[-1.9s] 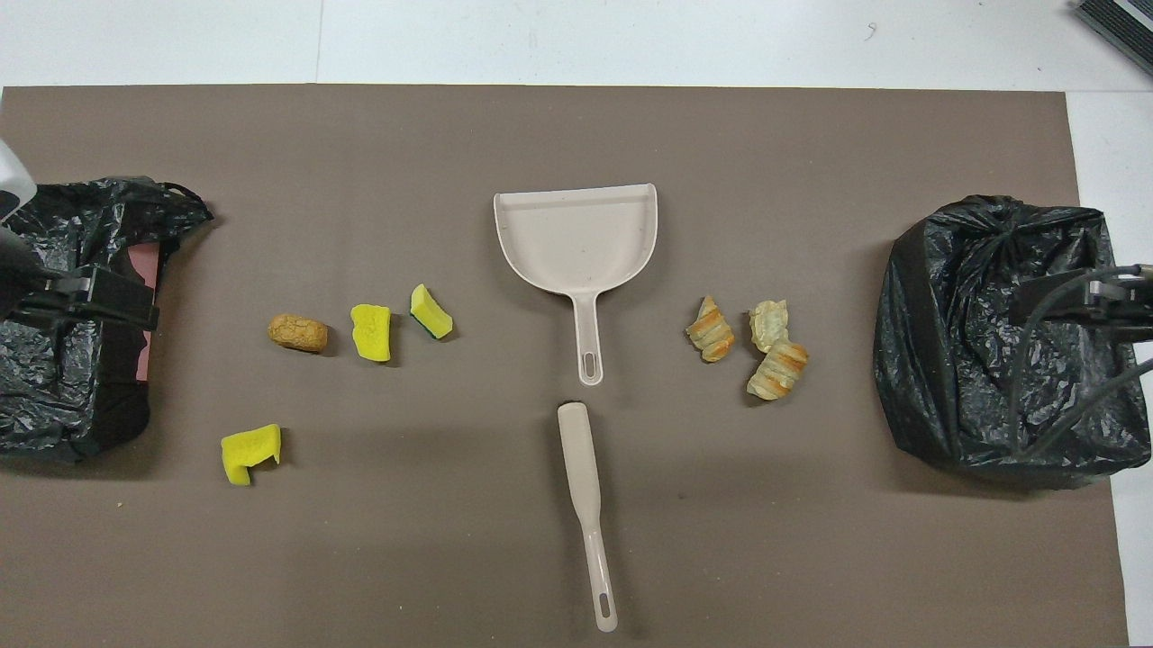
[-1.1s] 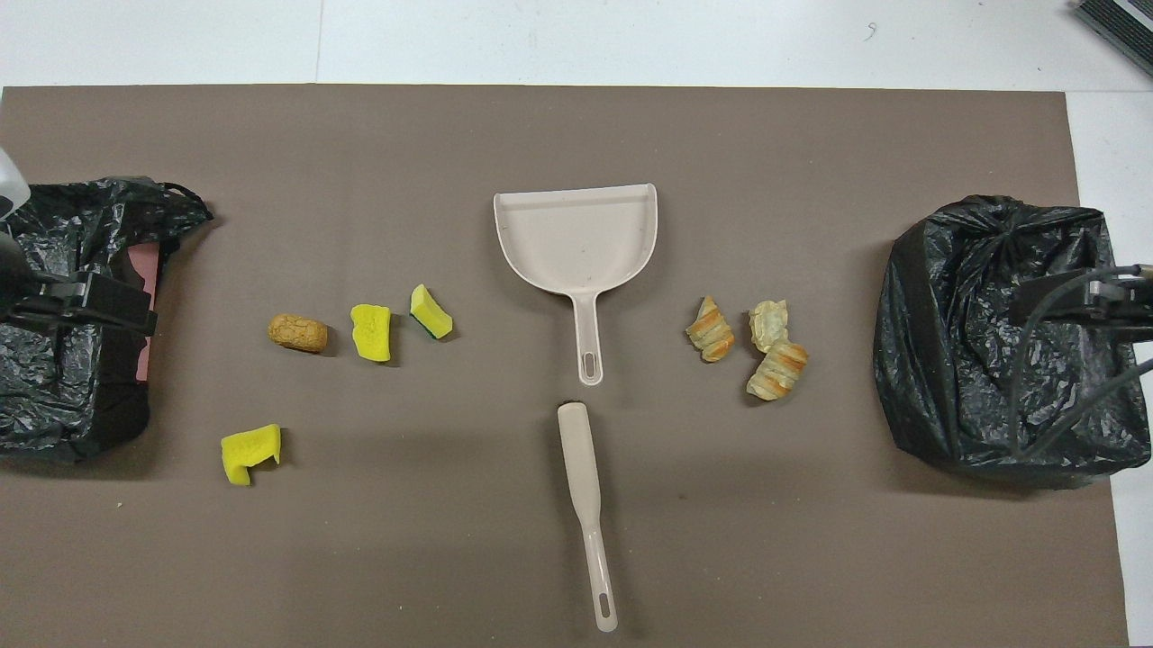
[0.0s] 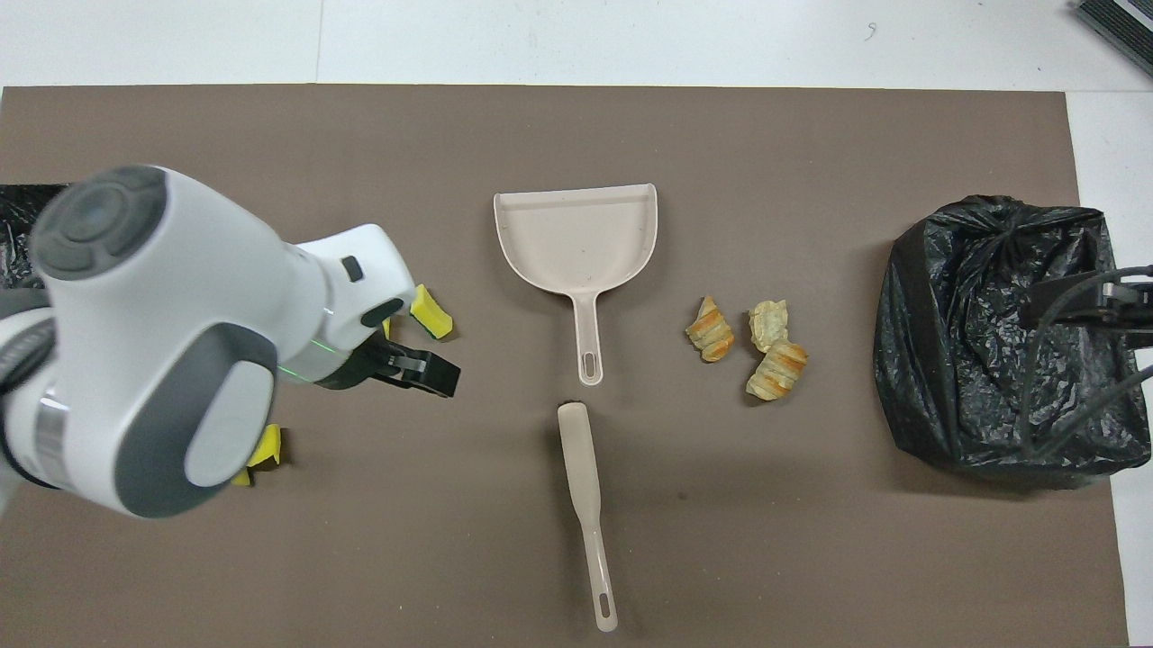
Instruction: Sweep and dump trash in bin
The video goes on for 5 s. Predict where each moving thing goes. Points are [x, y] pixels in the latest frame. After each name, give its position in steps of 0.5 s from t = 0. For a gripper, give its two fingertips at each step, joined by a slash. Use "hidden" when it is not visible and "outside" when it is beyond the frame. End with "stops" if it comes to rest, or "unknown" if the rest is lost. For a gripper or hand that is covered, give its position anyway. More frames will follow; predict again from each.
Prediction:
beige hand brush: [585, 509] [585, 509] [585, 509] [585, 509] [583, 508] [534, 472] [457, 438] [331, 424] [251, 462] [242, 496] [298, 460]
L-shaped yellow sponge piece: [250, 452] [250, 452] [250, 452] [250, 452] [250, 452] [250, 452] [250, 452] hidden hidden [268, 432] [322, 394]
robot's left gripper: [437, 381]/[361, 363] [574, 462]/[500, 453] [630, 547]/[559, 552] [626, 551]/[564, 560] [609, 551]/[582, 556] [577, 526]/[559, 530] [480, 469]/[461, 475] [354, 454]/[335, 464] [270, 485]/[250, 497] [263, 546]/[243, 558] [320, 496]/[301, 505]
robot's right gripper: [1129, 333]/[1028, 316] [1129, 340]/[1028, 322] [1126, 366]/[1025, 348] [1120, 376]/[1021, 360] [1119, 382]/[1020, 367] [1117, 382]/[1017, 368] [1012, 359]/[913, 352] [786, 320]/[704, 314] [657, 332]/[587, 330] [622, 344]/[563, 347] [608, 340]/[586, 342]

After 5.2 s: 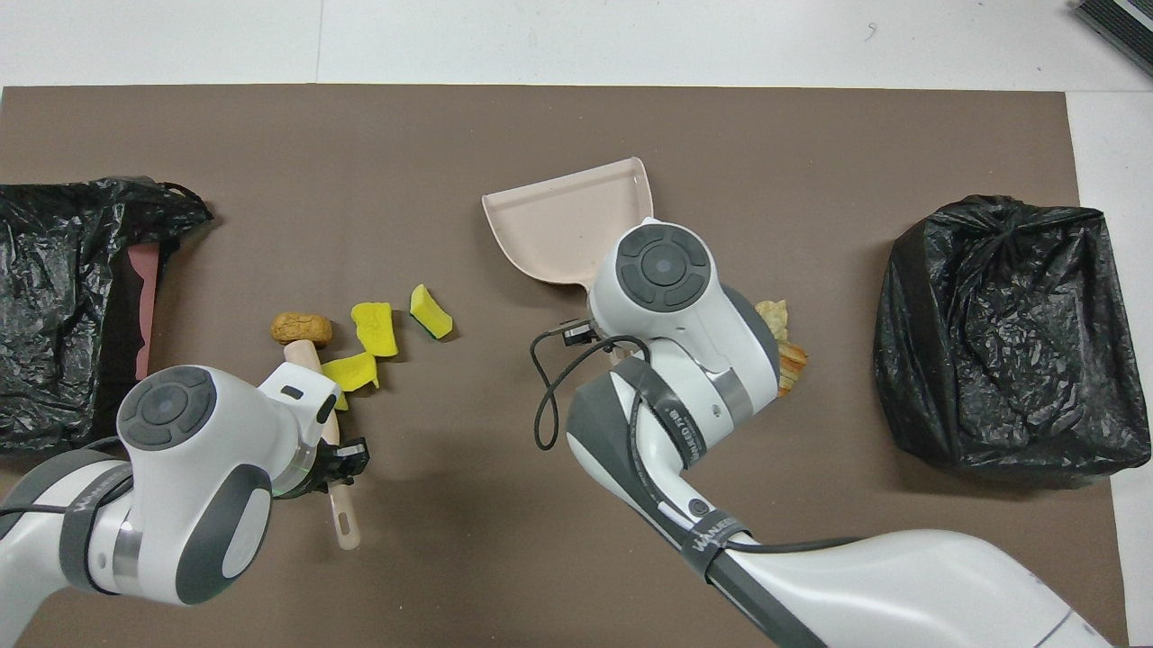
beige dustpan: [576, 236] [568, 275] [549, 362] [527, 363] [522, 358] [522, 358] [522, 358] [522, 358] [559, 317] [710, 288] [918, 299]
beige hand brush: [322, 439] [349, 417] [317, 370] [244, 343] [300, 348] [398, 367] [478, 391] [434, 320] [382, 329] [412, 397] [469, 468]
brown bread roll: [301, 329] [313, 322] [319, 315] [316, 318] [341, 314] [439, 331] [522, 355] [483, 340] [522, 298] [666, 267] [863, 277]
rectangular yellow sponge piece: [375, 328] [387, 315] [387, 313] [387, 313] [391, 313] [483, 319] [529, 329] [521, 324] [559, 284] [704, 251] [902, 258]
small yellow sponge wedge: [431, 311] [431, 311] [431, 311] [431, 311] [434, 311] [514, 306] [555, 324] [553, 324] [592, 287] [741, 257] [945, 264]
L-shaped yellow sponge piece: [348, 376] [386, 363] [372, 353] [356, 357] [365, 361] [422, 388] [498, 394] [479, 391] [513, 352] [659, 333] [866, 356]
robot's left gripper: [345, 475]/[327, 482] [380, 462]/[362, 467] [341, 410]/[323, 417] [253, 384]/[234, 388] [302, 388]/[284, 389] [401, 409]/[384, 408] [484, 439]/[466, 437] [445, 369]/[427, 371] [381, 369]/[363, 372] [424, 428]/[405, 432] [497, 520]/[478, 523]
robot's right gripper: [623, 324]/[601, 330] [667, 334]/[652, 353] [657, 369]/[652, 392] [632, 375]/[627, 397] [630, 377]/[623, 399] [630, 377]/[623, 399] [631, 377]/[624, 399] [631, 376]/[624, 398] [660, 346]/[651, 368] [839, 310]/[828, 336] [1095, 326]/[1087, 354]

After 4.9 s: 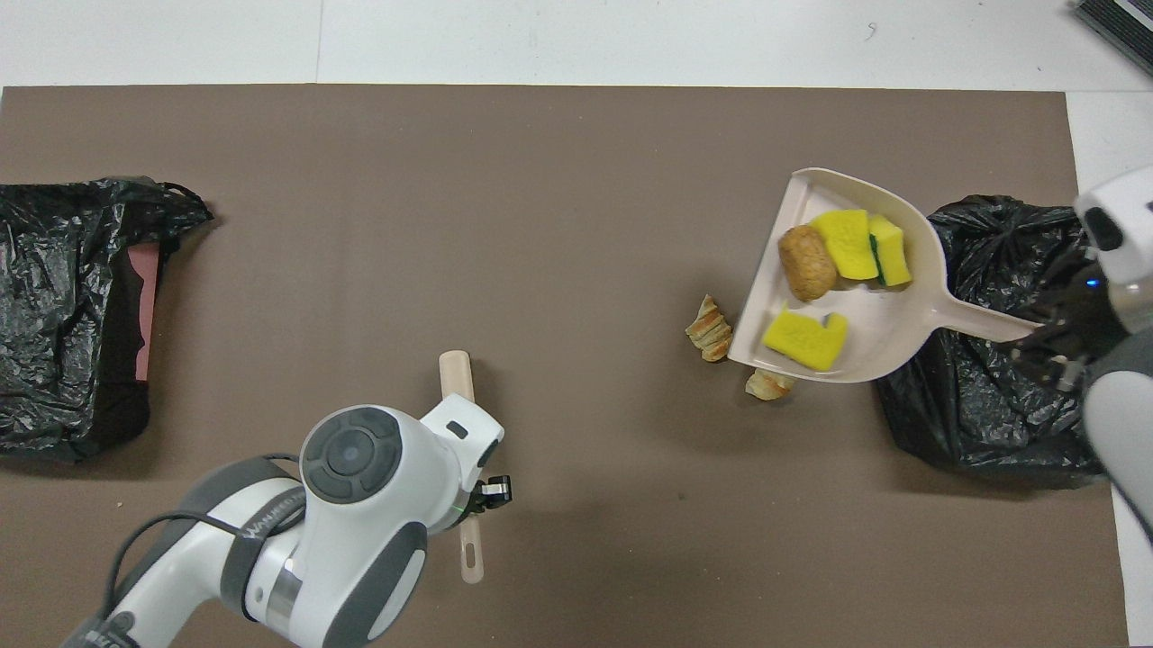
beige dustpan: [861, 283] [1064, 342] [1120, 380] [1116, 374] [1127, 348] [1132, 333] [1135, 325] [1123, 325] [1134, 324] [1119, 337] [1129, 305]
beige hand brush: [463, 461] [483, 486] stops
brown bread roll: [807, 261] [1007, 322] [1045, 363] [983, 391] stops
rectangular yellow sponge piece: [847, 243] [1045, 300] [1091, 333] [1061, 329] [1023, 312] [1021, 315] [1022, 316] hidden [1025, 315] stops
small yellow sponge wedge: [888, 250] [1092, 300] [1131, 319] [1104, 317] [1065, 304] [1066, 313] hidden hidden hidden hidden hidden
L-shaped yellow sponge piece: [805, 338] [1027, 404] [1113, 434] [1111, 424] [1110, 398] [1110, 383] [1096, 382] hidden hidden [1070, 405] [1075, 402]
robot's left gripper: [480, 503]/[461, 506] [504, 521]/[476, 526] [471, 422]/[404, 438] [372, 334]/[303, 350] [247, 295]/[172, 308] [166, 283]/[75, 292] [130, 291]/[30, 299] [134, 306]/[34, 314] [131, 313]/[31, 321] [132, 333]/[31, 341] [155, 336]/[53, 340]
robot's right gripper: [1028, 319]/[1019, 347] outside outside outside outside outside outside outside outside outside outside

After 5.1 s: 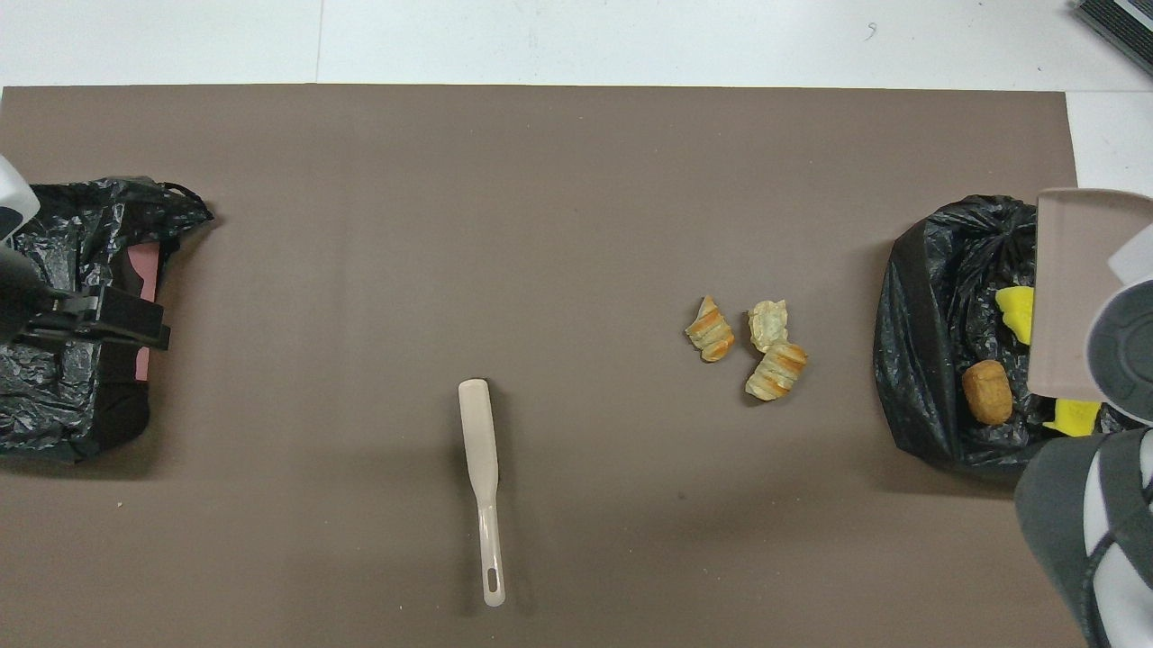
beige dustpan: [1131, 297] [973, 265] [782, 252] [628, 231] [514, 221] [506, 227] stops
robot's left gripper: [157, 337]/[56, 340] [156, 339]/[55, 343] [158, 345]/[57, 349] [159, 355]/[59, 359] [164, 348]/[64, 352] [188, 338]/[92, 339] [253, 306]/[166, 303] [370, 293]/[292, 286] [472, 288]/[402, 284] [537, 313]/[472, 308] [522, 310]/[480, 307]
robot's right gripper: outside [1134, 326]/[1109, 354] [857, 357]/[828, 369] [645, 331]/[619, 333] [519, 310]/[496, 309] [516, 316]/[491, 315] [537, 341]/[466, 344] [533, 476]/[459, 489] [532, 535]/[464, 553] [519, 540]/[483, 550] [513, 541]/[494, 546]

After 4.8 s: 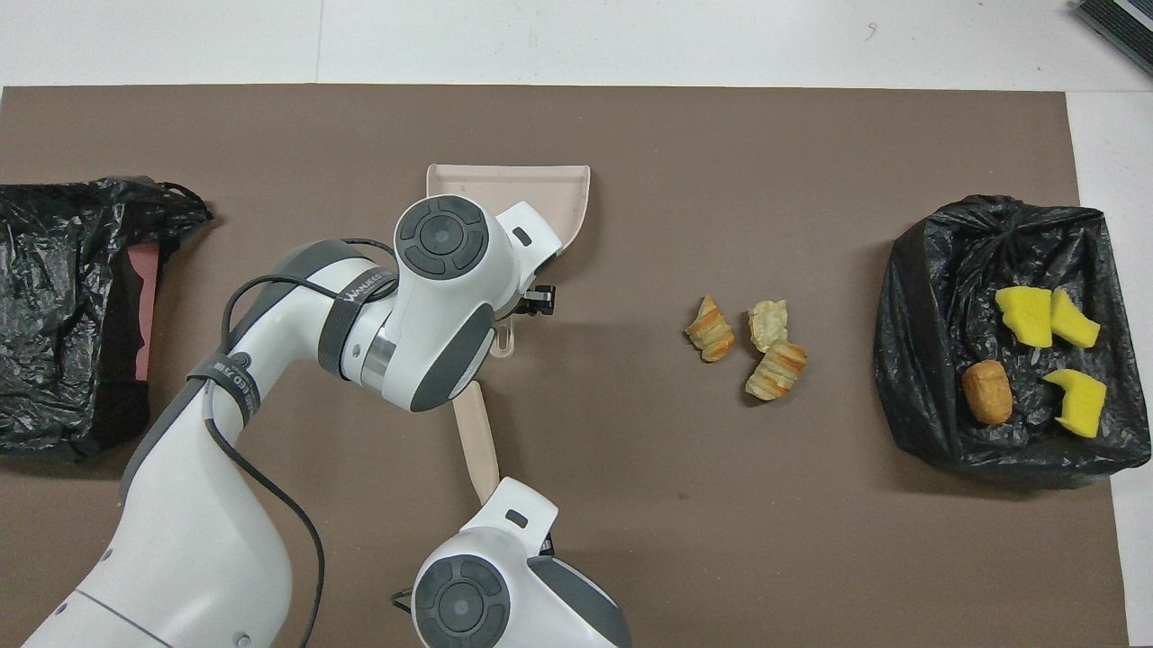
beige dustpan: [506, 230] [508, 229] [498, 212] [493, 212] [512, 268] [558, 334] [573, 358] [577, 362] [539, 316] [467, 250] [331, 237]
beige hand brush: [486, 486] [507, 478] [647, 426] [777, 387] [836, 396] [784, 408] [695, 414] [641, 404] [662, 419] [595, 499] [557, 521]
triangular croissant piece: [710, 329] [710, 329] [710, 329] [710, 329] [710, 329] [687, 329] [617, 337] [565, 346] [512, 303] [443, 237] [313, 222]
pale croissant piece: [769, 324] [769, 324] [769, 324] [769, 324] [769, 324] [732, 332] [648, 343] [592, 346] [537, 298] [468, 230] [338, 217]
striped croissant piece: [776, 371] [776, 371] hidden hidden [775, 371] [740, 383] [655, 407] [592, 410] [539, 364] [473, 302] [338, 292]
robot's left gripper: [530, 306]/[477, 302] [509, 310]/[487, 308] [452, 276]/[430, 270] [406, 267]/[394, 248] [405, 285]/[403, 262] [457, 357]/[456, 335] [478, 395]/[475, 373] [487, 398]/[484, 376] [432, 351]/[429, 329] [352, 291]/[348, 267] [207, 259]/[204, 233]
robot's right gripper: [511, 543]/[493, 548] [529, 537]/[511, 541] [659, 495]/[638, 497] [795, 447]/[773, 447] [859, 452]/[838, 454] [807, 456]/[788, 459] [717, 475]/[699, 478] [644, 468]/[626, 471] [689, 487]/[668, 491] [615, 580]/[594, 583] [553, 596]/[534, 597]

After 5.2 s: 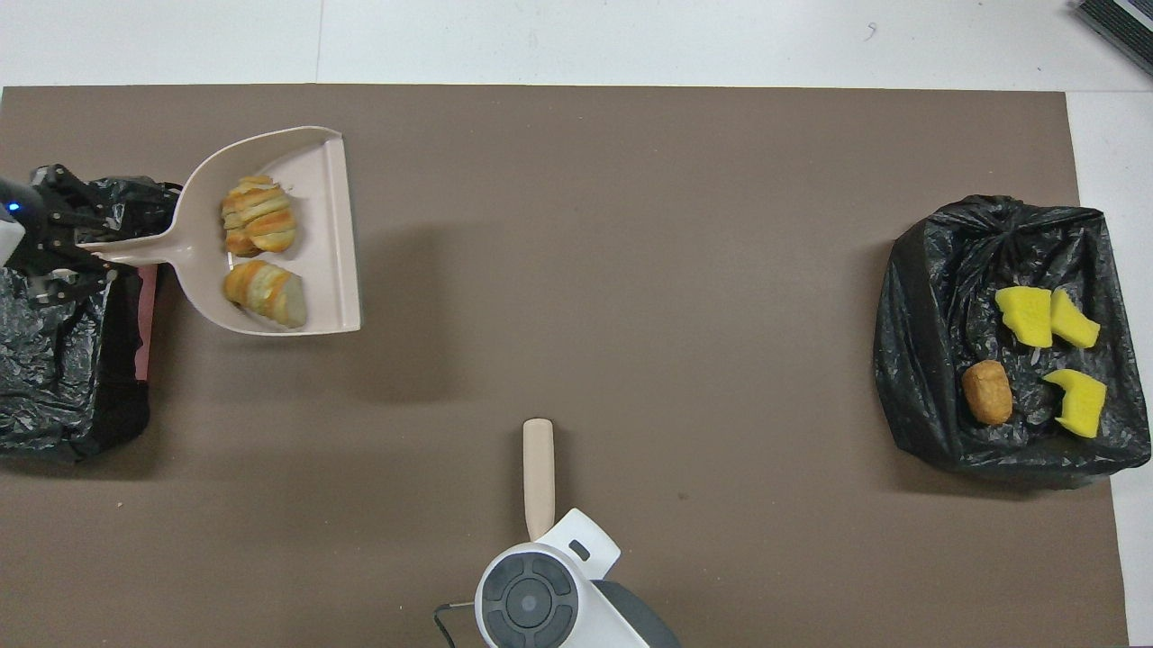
beige dustpan: [258, 234] [96, 266] [0, 284] [0, 283] hidden hidden [26, 261] [135, 245] [272, 241] [393, 243] [492, 248]
triangular croissant piece: [243, 218] [86, 249] [4, 268] [32, 262] [86, 256] [86, 256] [86, 256] hidden hidden hidden [86, 256]
pale croissant piece: [268, 214] [109, 244] [2, 269] [12, 271] [50, 275] [50, 275] hidden hidden hidden hidden [50, 275]
striped croissant piece: [265, 292] [104, 323] [0, 343] [9, 337] [38, 333] [38, 333] [38, 333] [38, 333] hidden hidden [38, 333]
robot's left gripper: [125, 267]/[123, 241] outside outside outside outside outside outside [29, 334]/[2, 317] [226, 348]/[199, 341] [414, 347]/[388, 344] [517, 341]/[494, 342]
robot's right gripper: [553, 593]/[534, 594] [561, 586]/[532, 588] [582, 528]/[511, 534] [669, 422]/[591, 421] [760, 352]/[674, 344] [905, 319]/[810, 312] [1055, 314]/[956, 307] [1151, 333]/[1051, 317] outside/[1056, 321] [1140, 335]/[1039, 327] [1146, 345]/[1042, 338]

